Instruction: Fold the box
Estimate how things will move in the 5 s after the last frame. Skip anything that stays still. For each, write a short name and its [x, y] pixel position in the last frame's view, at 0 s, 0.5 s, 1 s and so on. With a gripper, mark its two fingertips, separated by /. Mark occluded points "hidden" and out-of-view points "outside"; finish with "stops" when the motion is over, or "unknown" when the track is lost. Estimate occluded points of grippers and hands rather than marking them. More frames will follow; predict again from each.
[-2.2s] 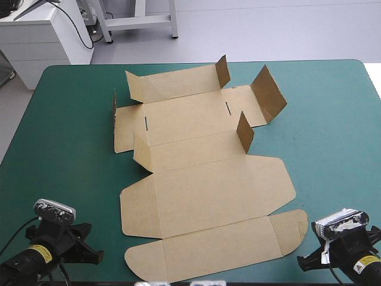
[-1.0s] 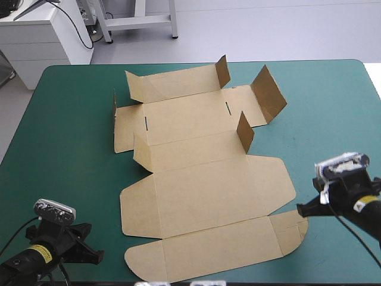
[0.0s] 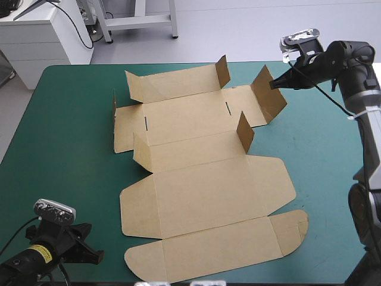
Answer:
brown cardboard box: [205, 172] [205, 172] [205, 172] [206, 172] [210, 171] [213, 171] [209, 179] [206, 187] [200, 191] [201, 193] [211, 193]
right gripper: [284, 83]/[289, 80] [269, 87]/[279, 90] [265, 92]/[273, 94] [261, 94]/[267, 97] [258, 86]/[262, 88] [250, 80]/[253, 81] [220, 90]/[221, 90] [189, 100]/[190, 98] [162, 109]/[162, 107] [157, 116]/[157, 114] [169, 116]/[168, 114]

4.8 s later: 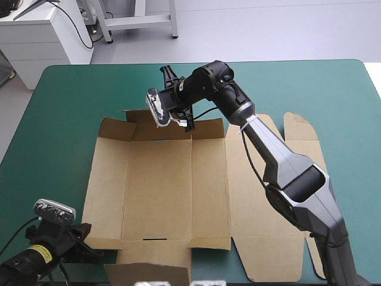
brown cardboard box: [209, 195] [215, 190] [214, 189] [214, 185] stops
left gripper: [87, 225]/[90, 226] [87, 225]/[90, 226] [87, 225]/[90, 226] [87, 225]/[90, 226] [86, 224]/[90, 226] [86, 223]/[90, 225] [87, 219]/[90, 220] [83, 204]/[87, 206] [82, 176]/[86, 178] [112, 146]/[115, 150] [112, 154]/[113, 159]
right gripper: [166, 119]/[165, 116] [172, 113]/[172, 111] [167, 113]/[166, 107] [171, 114]/[171, 96] [209, 83]/[221, 71] [253, 83]/[270, 73] [289, 116]/[309, 106] [311, 160]/[333, 151] [324, 186]/[347, 178] [322, 186]/[345, 177] [321, 185]/[344, 176]

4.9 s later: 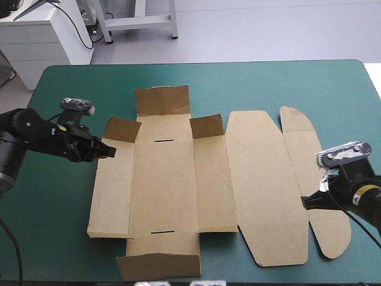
brown cardboard box: [214, 185] [214, 185] [214, 185] [214, 185] [214, 185] [214, 185] [214, 184] [212, 178] [219, 165] [238, 175] [241, 191]
left gripper: [112, 150]/[114, 155] [113, 169]/[111, 176] [114, 189]/[108, 197] [116, 204]/[106, 212] [120, 203]/[109, 211] [124, 202]/[112, 209] [123, 199]/[119, 202] [117, 185]/[114, 187] [122, 151]/[120, 154] [151, 123]/[149, 123] [178, 116]/[177, 114]
right gripper: [321, 185]/[344, 176] [321, 184]/[344, 176] [321, 184]/[344, 176] [321, 184]/[343, 176] [320, 183]/[342, 174] [319, 182]/[342, 173] [319, 182]/[342, 173] [319, 182]/[342, 173] [319, 181]/[341, 172] [324, 175]/[346, 167] [330, 171]/[351, 164]

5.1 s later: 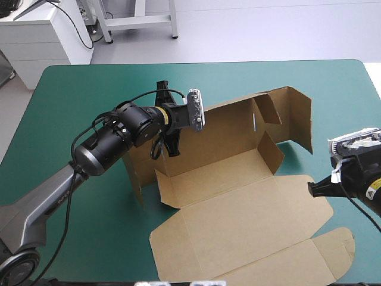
brown cardboard box: [239, 192] [221, 199] [218, 201] [214, 199] [211, 196] [209, 195] [209, 197] [204, 199] [199, 201] stops
left gripper: [182, 116]/[182, 114] [180, 129]/[180, 126] [181, 130]/[181, 126] [175, 129]/[175, 126] [169, 129]/[169, 125] [167, 128]/[167, 125] [169, 128]/[169, 125] [167, 130]/[167, 126] stops
right gripper: [331, 171]/[351, 164] [332, 170]/[352, 163] [330, 164]/[350, 158] [306, 136]/[321, 133] [281, 108]/[291, 107] [266, 94]/[272, 95] [265, 103]/[269, 104] [261, 122]/[264, 124] [257, 142]/[260, 143] [253, 149]/[256, 151] [251, 156]/[253, 158]

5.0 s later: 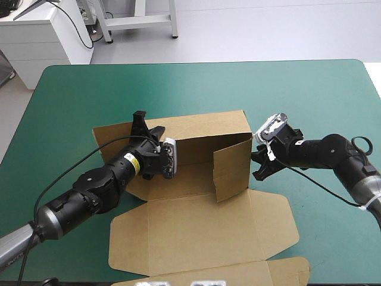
brown cardboard box: [197, 201] [196, 202] [191, 203] [188, 204] [186, 203] [186, 201] [188, 199] [189, 198] [189, 197] [188, 197] [186, 196]
left gripper: [164, 131]/[164, 127] [164, 131]/[164, 127] [162, 130]/[162, 127] [159, 130]/[159, 127] [157, 129]/[157, 126] [155, 129]/[155, 125] [154, 131]/[153, 128] [155, 132]/[155, 128] [154, 131]/[154, 128] [154, 131]/[153, 127] [148, 129]/[147, 126]
right gripper: [251, 155]/[253, 157] [250, 160]/[251, 162] [247, 168]/[248, 171] [244, 171]/[246, 173] [239, 169]/[240, 171] [227, 165]/[229, 167] [223, 162]/[225, 164] [225, 163]/[227, 165] [228, 158]/[230, 160] [227, 158]/[229, 160] [221, 166]/[223, 169]

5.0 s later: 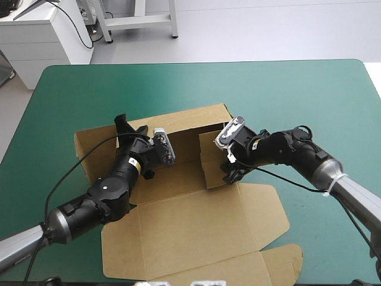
brown cardboard box: [186, 196] [187, 193] [190, 194] stops
left gripper: [148, 129]/[147, 126] [146, 126]/[145, 123] [150, 126]/[149, 123] [154, 127]/[153, 124] stops
right gripper: [221, 166]/[223, 169] [225, 165]/[227, 167] [253, 128]/[256, 128] [277, 94]/[280, 92] [250, 110]/[253, 111] [244, 132]/[247, 133] [247, 149]/[249, 152] [236, 163]/[237, 165] [226, 167]/[228, 170] [231, 161]/[234, 164] [235, 158]/[237, 160]

